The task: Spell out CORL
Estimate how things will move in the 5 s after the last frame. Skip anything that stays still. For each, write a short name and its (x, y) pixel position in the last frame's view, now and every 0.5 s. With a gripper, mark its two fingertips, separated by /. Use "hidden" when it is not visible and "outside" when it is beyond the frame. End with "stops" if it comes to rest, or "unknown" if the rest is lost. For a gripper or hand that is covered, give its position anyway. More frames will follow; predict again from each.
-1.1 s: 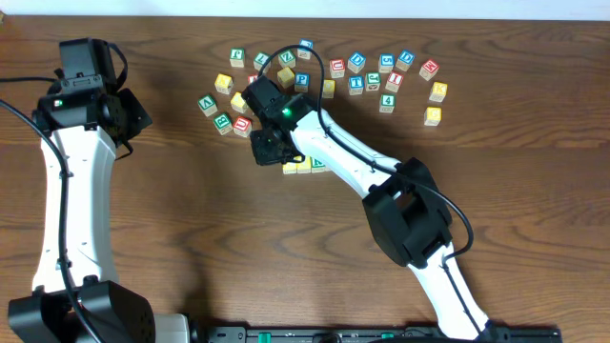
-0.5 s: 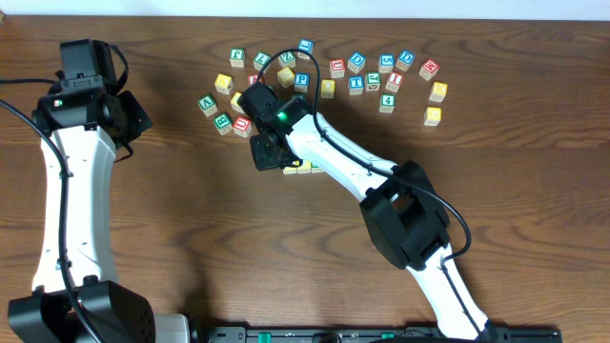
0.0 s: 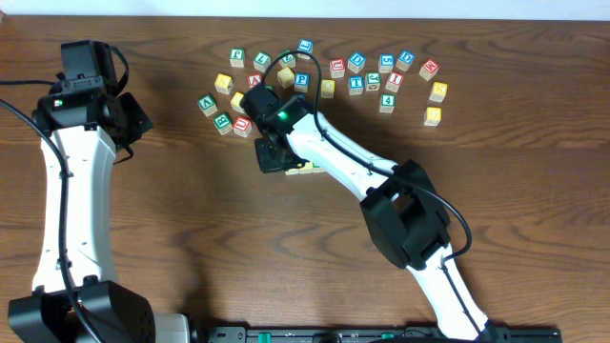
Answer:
robot's left gripper: (120, 132)/(122, 131) (120, 132)/(122, 131) (120, 132)/(122, 131) (98, 144)/(142, 120) stops
robot's right gripper: (278, 164)/(279, 164) (286, 160)/(287, 160) (280, 149)/(282, 149) (336, 84)/(369, 81) (418, 72)/(474, 77) (420, 72)/(478, 77) (425, 56)/(486, 52) (436, 110)/(495, 102) (439, 180)/(494, 174) (433, 192)/(485, 187) (430, 197)/(481, 192)

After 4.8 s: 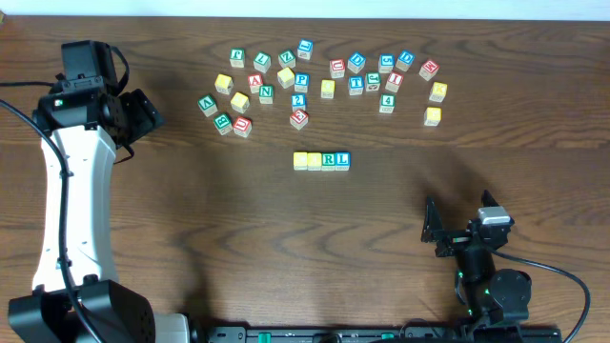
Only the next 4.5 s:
robot's left gripper: (99, 145)/(143, 119) (99, 145)/(143, 119) (98, 145)/(142, 119) (95, 143)/(143, 118) (119, 200)/(166, 182) (124, 207)/(172, 191) stops

